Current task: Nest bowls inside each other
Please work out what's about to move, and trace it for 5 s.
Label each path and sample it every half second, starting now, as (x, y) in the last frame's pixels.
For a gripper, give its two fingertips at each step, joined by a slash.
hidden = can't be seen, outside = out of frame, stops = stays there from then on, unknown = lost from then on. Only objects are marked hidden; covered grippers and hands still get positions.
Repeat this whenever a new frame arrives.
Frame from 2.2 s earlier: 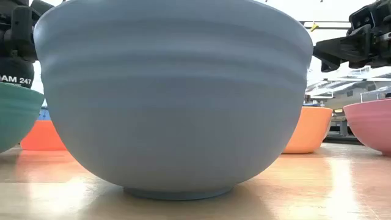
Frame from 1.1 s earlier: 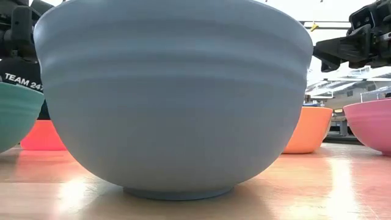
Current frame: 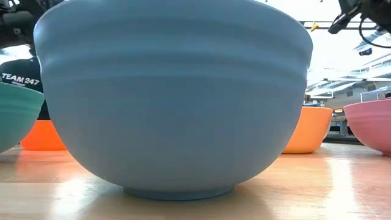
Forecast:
right gripper: outside (269, 12)/(272, 21) (241, 32)/(245, 39) (213, 51)/(219, 58) (205, 76)/(213, 79) (202, 102)/(211, 102) (204, 112)/(208, 112) (203, 99)/(206, 99) (195, 81)/(199, 81) (184, 79)/(187, 79) (180, 90)/(184, 91)

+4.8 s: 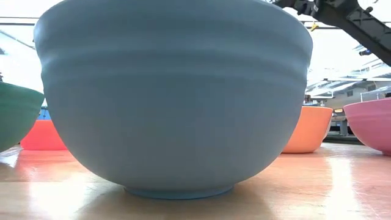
orange bowl: (296, 130) (296, 130) (296, 130) (296, 130) (296, 130) (296, 130) (296, 130) (296, 130) (282, 117) hidden hidden
right gripper: (180, 92)/(183, 92) (180, 88)/(186, 89) (180, 84)/(188, 87) (206, 70)/(215, 75) (263, 77)/(274, 78) (299, 97)/(310, 97) (306, 109)/(314, 110) (308, 119)/(312, 119) (290, 104)/(294, 104) (238, 71)/(241, 71) (205, 73)/(208, 73)

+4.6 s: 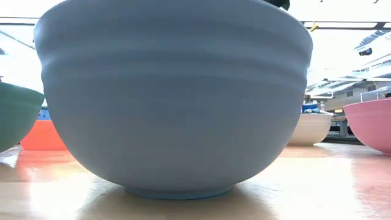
grey-blue bowl: (173, 95) (173, 95) (173, 95) (173, 95) (173, 95) (173, 95) (173, 95) (173, 95) (170, 94) (155, 88) (140, 82)
right gripper: (226, 64)/(229, 64) (199, 76)/(202, 76) (182, 86)/(186, 87) (178, 94)/(186, 97) (189, 72)/(198, 77) (200, 51)/(209, 57) (206, 45)/(215, 51) (211, 54)/(219, 59) (212, 62)/(216, 65) (202, 67)/(206, 70) (193, 72)/(196, 75)

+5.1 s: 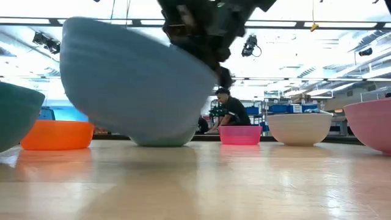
grey-blue bowl: (137, 81) (150, 84) (164, 88) (167, 100) (162, 116) stops
teal bowl: (6, 118) (6, 118) (6, 118) (6, 118) (6, 118) (6, 118) (6, 118) (6, 118) (6, 118) (6, 118) (1, 95)
left gripper: outside outside (63, 3)/(87, 12) (63, 3)/(88, 12) (55, 7)/(77, 9) (38, 26)/(56, 9) (26, 42)/(28, 34) (11, 55)/(13, 51) (1, 89)/(7, 84) (0, 104)/(3, 102) (0, 84)/(1, 82)
right gripper: (191, 73)/(194, 76) (189, 79)/(192, 81) (188, 85)/(190, 86) (184, 86)/(189, 88) (189, 88)/(195, 90) (218, 75)/(223, 75) outside outside outside outside outside

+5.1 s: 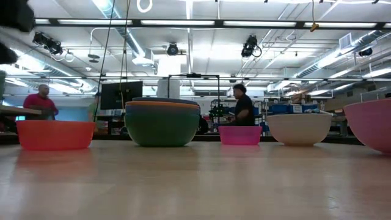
teal bowl: (0, 89) (87, 50) (148, 44) (162, 57) (166, 95) (161, 99) (150, 85) (155, 82) (158, 88) (157, 101) (157, 101)
left gripper: (0, 78)/(1, 77) (84, 39)/(87, 37) (142, 34)/(145, 32) (150, 52)/(153, 50) (158, 89)/(161, 88) (154, 92)/(157, 91) (147, 80)/(150, 79) (153, 75)/(156, 74) (155, 76)/(158, 75) (150, 77)/(153, 75) (144, 71)/(146, 69)

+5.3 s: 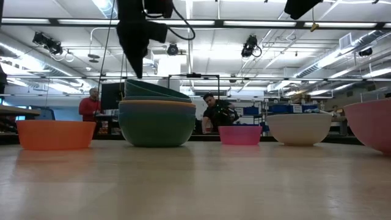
light pink bowl: (385, 126) (385, 126) (385, 126) (385, 126) (385, 126) (383, 123) (340, 95) (197, 36) (172, 64) (159, 80) (157, 83)
left gripper: (139, 79)/(141, 76) outside outside outside (77, 24)/(81, 21) (76, 23)/(81, 21) (76, 21)/(80, 20) (77, 21)/(81, 19) (80, 17)/(83, 15) stops
right gripper: (294, 20)/(286, 12) (318, 36)/(316, 30) (342, 52)/(347, 48) (364, 69)/(374, 66) (380, 89)/(389, 87) (386, 125)/(389, 120) (341, 95)/(345, 92) (176, 17)/(182, 16) (152, 51)/(158, 51) (146, 61)/(162, 63) (153, 62)/(169, 66)

